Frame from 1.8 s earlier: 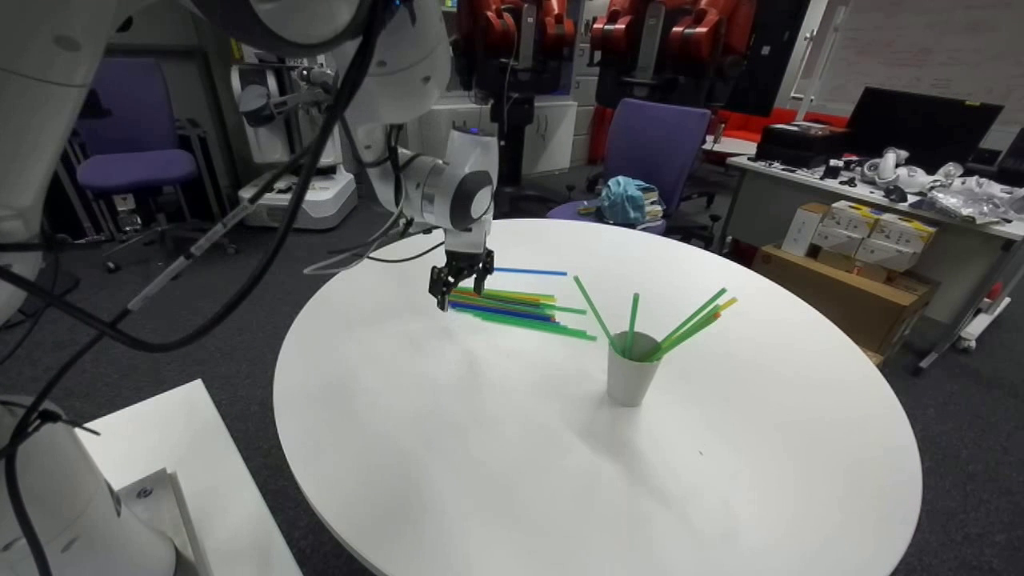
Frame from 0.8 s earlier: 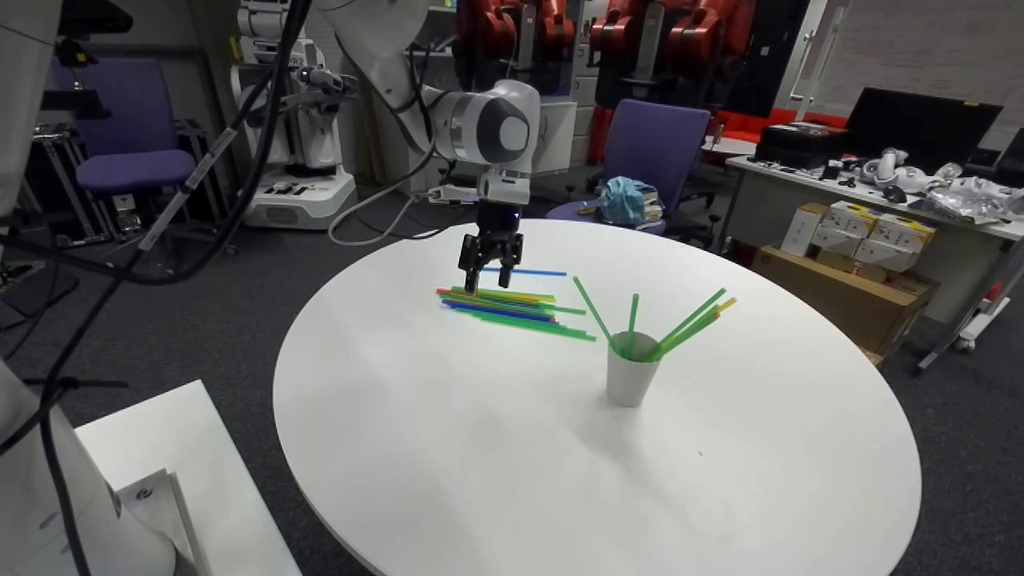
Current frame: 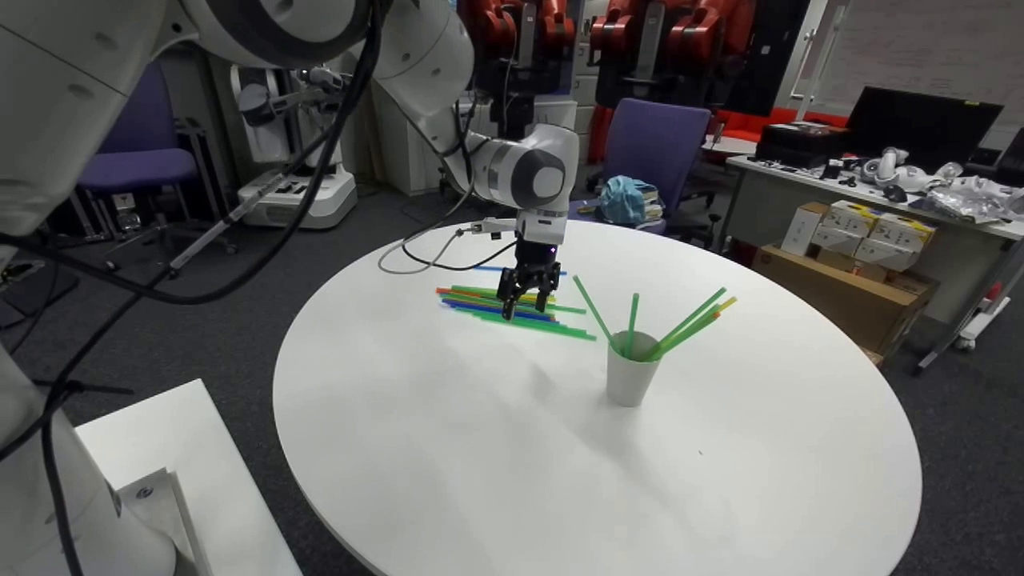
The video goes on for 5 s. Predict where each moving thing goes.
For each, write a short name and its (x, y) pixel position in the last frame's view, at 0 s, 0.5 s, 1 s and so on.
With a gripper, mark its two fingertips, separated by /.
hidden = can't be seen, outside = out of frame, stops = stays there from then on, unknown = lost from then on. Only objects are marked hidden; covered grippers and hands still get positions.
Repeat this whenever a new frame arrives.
gripper: (510, 322)/(540, 312) (518, 326)/(538, 312) (521, 330)/(538, 315) (519, 346)/(535, 332) (525, 342)/(541, 327) (530, 340)/(547, 326) (533, 346)/(551, 331) (539, 337)/(557, 321) stops

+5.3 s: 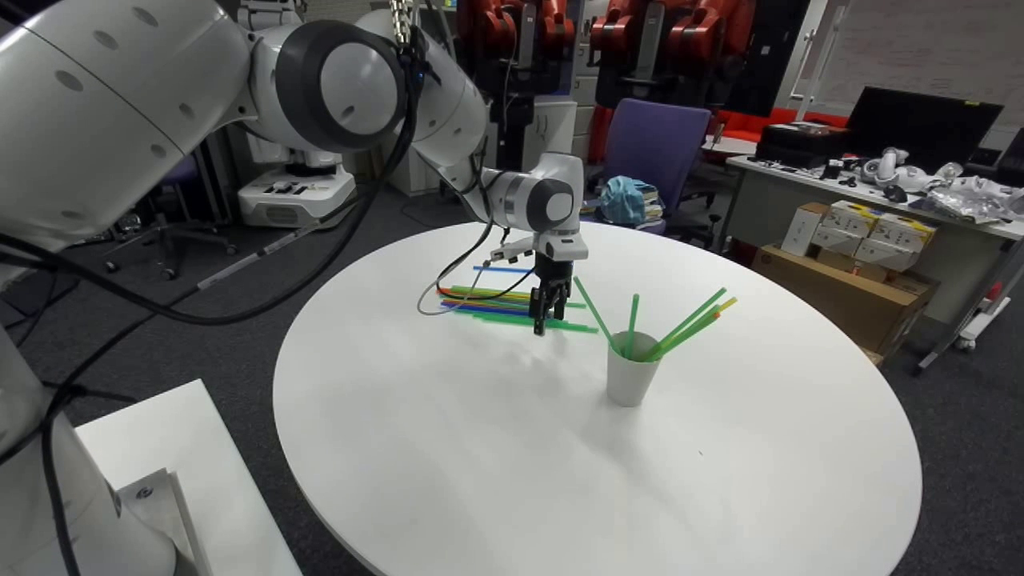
green straw: (539, 325) (539, 325) (539, 325) (538, 330) (541, 333) (547, 328) (552, 323) (585, 293) (621, 260) (662, 225) (660, 218)
pile of colourful straws: (502, 302) (502, 302) (502, 302) (502, 302) (504, 299) (508, 291) (512, 283) stops
gripper: (541, 335)/(559, 320) (543, 341)/(560, 325) (544, 341)/(561, 326) (547, 342)/(557, 333) (554, 337)/(555, 336) (557, 337)/(558, 337) (566, 329)/(566, 329) (586, 315)/(586, 315) (634, 257)/(635, 256) (668, 223)/(669, 222) (677, 208)/(677, 208)

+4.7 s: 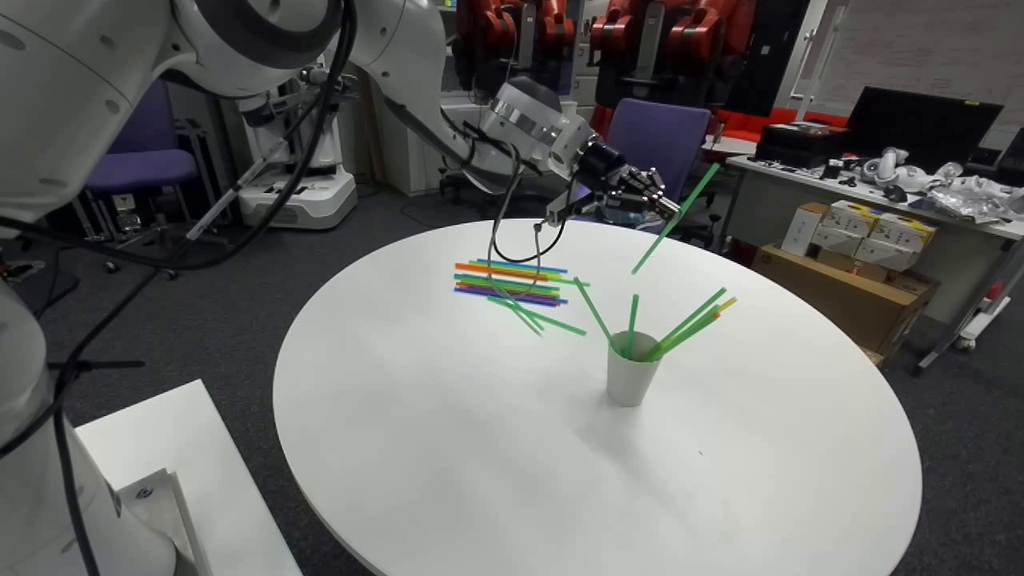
green straw: (675, 219) (654, 221) (640, 266) (666, 278) (655, 277) (650, 278) (638, 319) (645, 339) (672, 339) stops
green straw: (608, 334) (608, 334) (608, 334) (608, 334) (608, 334) (608, 334) (607, 336) (607, 337) (608, 334) (629, 344) (970, 542)
green straw: (629, 346) (629, 346) (632, 346) (645, 347) (656, 345) (670, 341) stops
gripper: (680, 216)/(681, 216) (657, 213)/(657, 213) (643, 255)/(643, 254) (671, 272)/(672, 272) (659, 263)/(660, 262) (655, 265)/(655, 265) (642, 301)/(643, 301) (631, 304)/(652, 291) (595, 284)/(637, 261) (573, 282)/(611, 264) (555, 289)/(588, 274)

